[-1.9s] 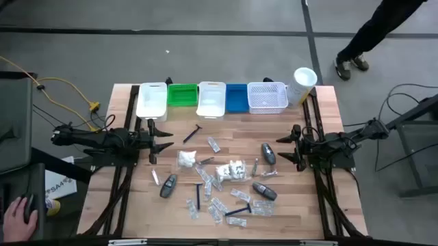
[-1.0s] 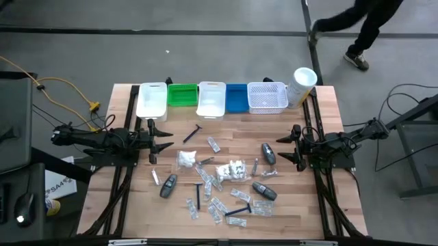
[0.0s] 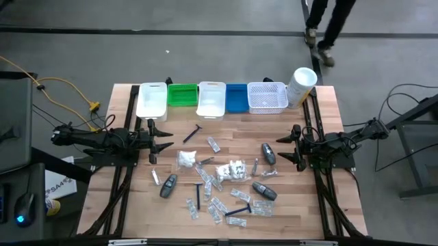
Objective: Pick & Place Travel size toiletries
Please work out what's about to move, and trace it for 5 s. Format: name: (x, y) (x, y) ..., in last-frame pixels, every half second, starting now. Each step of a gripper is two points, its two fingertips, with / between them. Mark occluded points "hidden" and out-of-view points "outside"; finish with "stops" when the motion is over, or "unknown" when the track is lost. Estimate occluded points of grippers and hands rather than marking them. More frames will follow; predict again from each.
robot's right gripper: (277, 153)/(276, 142) (277, 153)/(276, 141) (278, 152)/(277, 140) (283, 149)/(280, 137) (276, 146)/(276, 135) (267, 145)/(269, 135) (254, 149)/(257, 139) (243, 167)/(241, 156) (243, 162)/(245, 153) (248, 150)/(253, 143) (253, 143)/(262, 138)

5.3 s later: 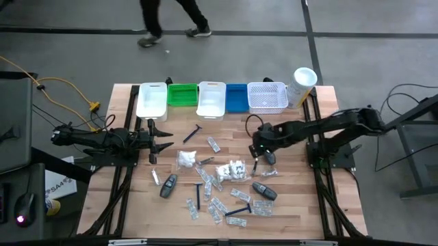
dark gray toiletry bottle: (268, 154) (268, 154) (268, 154) (268, 154) (269, 154) (270, 154) (264, 125) (263, 98) stops
robot's right gripper: (258, 148)/(267, 144) (260, 153)/(270, 148) (263, 152)/(273, 147) (262, 150)/(277, 146) (265, 153)/(275, 151) (266, 152)/(273, 149) (257, 119)/(264, 115) (262, 96)/(266, 89) (266, 100)/(267, 92) (267, 102)/(269, 93) (268, 115)/(273, 106)

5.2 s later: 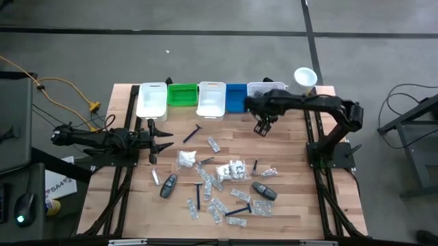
robot's right gripper: (268, 125)/(274, 117) (266, 158)/(272, 150) (263, 189)/(271, 175) (266, 201)/(274, 187) (264, 198)/(273, 186) (268, 197)/(276, 186) (270, 196)/(275, 188) (267, 178)/(272, 171) (266, 129)/(270, 122) (273, 98)/(276, 90) (270, 100)/(272, 91)

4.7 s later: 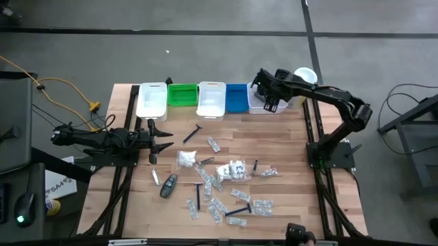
robot's left gripper: (173, 136)/(174, 143) (173, 136)/(174, 143) (173, 136)/(174, 143) (173, 136)/(174, 143) (173, 136)/(174, 143) (172, 131)/(173, 138) (171, 137)/(173, 142) (158, 160)/(163, 164) (157, 172)/(167, 180) (158, 182)/(169, 189) (161, 183)/(171, 190)
robot's right gripper: (273, 96)/(276, 88) (270, 101)/(273, 93) (272, 101)/(274, 93) (273, 103)/(275, 94) (273, 105)/(278, 95) (265, 116)/(271, 106) (259, 140)/(265, 128) (264, 166)/(269, 154) (274, 186)/(278, 174) (274, 195)/(278, 182) (274, 194)/(277, 182)

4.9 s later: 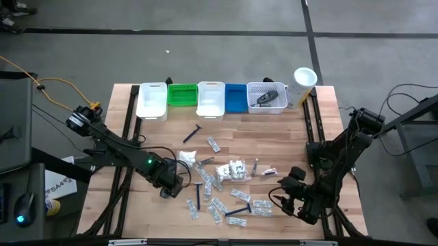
dark gray toiletry bottle: (168, 186) (168, 186) (169, 186) (170, 186) (188, 170) (211, 151) (224, 142) (229, 139) (233, 137) stops
robot's left gripper: (161, 183)/(171, 190) (160, 186)/(174, 194) (162, 189)/(172, 195) (164, 190)/(172, 194) (182, 171)/(189, 177) (208, 143)/(213, 151) (228, 137)/(230, 146) (234, 135)/(235, 144) stops
robot's right gripper: (274, 194)/(277, 182) (274, 195)/(277, 181) (274, 195)/(277, 181) (274, 194)/(276, 180) (264, 185)/(268, 171) (246, 166)/(251, 154) (237, 148)/(239, 136) (234, 142)/(234, 130) (234, 140)/(234, 127) (229, 143)/(226, 130) (227, 140)/(225, 132)

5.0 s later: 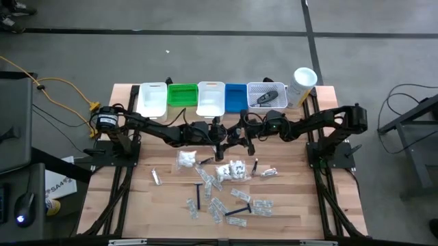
dark gray toiletry bottle: (233, 136) (233, 134) (233, 131) (239, 119) (256, 98) (261, 92) (259, 93) (256, 94) stops
robot's left gripper: (236, 134)/(238, 143) (236, 132)/(237, 142) (235, 130)/(237, 141) (224, 119)/(230, 135) (203, 111)/(212, 122) (195, 107)/(204, 117) (195, 107)/(204, 117) (181, 110)/(191, 119) (181, 121)/(190, 130) (183, 130)/(192, 139) (183, 134)/(190, 143)
robot's right gripper: (227, 140)/(225, 132) (226, 138)/(225, 130) (227, 133)/(226, 126) (229, 123)/(230, 116) (253, 88)/(259, 83) (255, 84)/(261, 81) (255, 84)/(263, 79) (254, 99)/(261, 93) (253, 107)/(261, 101) stops

